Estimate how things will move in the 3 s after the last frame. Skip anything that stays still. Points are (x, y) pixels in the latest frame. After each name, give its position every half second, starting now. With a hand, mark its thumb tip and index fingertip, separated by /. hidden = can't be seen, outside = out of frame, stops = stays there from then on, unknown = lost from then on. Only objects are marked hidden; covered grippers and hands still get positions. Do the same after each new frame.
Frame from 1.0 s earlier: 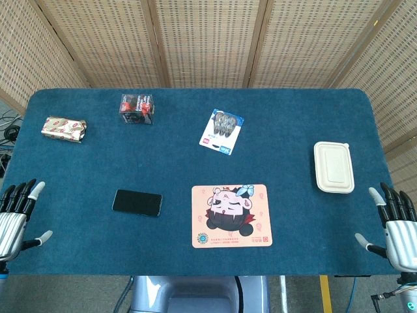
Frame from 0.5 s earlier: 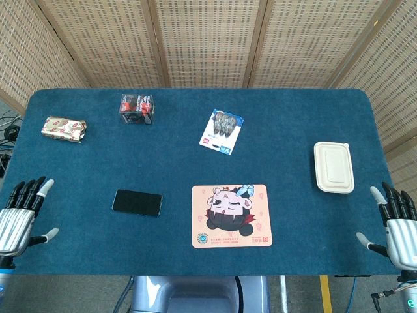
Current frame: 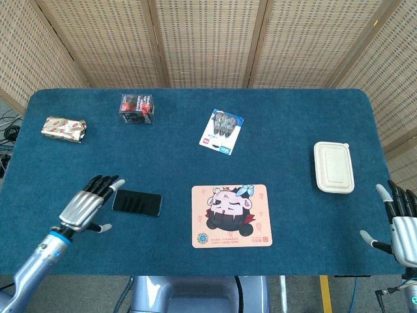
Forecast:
black smartphone: (137, 203) (137, 203) (137, 203) (137, 203) (136, 201) (140, 194) (136, 187)
left hand: (111, 226)/(124, 181) (147, 221)/(162, 188) (159, 219)/(172, 191) (158, 218)/(168, 191) (154, 216)/(163, 192) (156, 207)/(163, 181) (142, 200)/(146, 172)

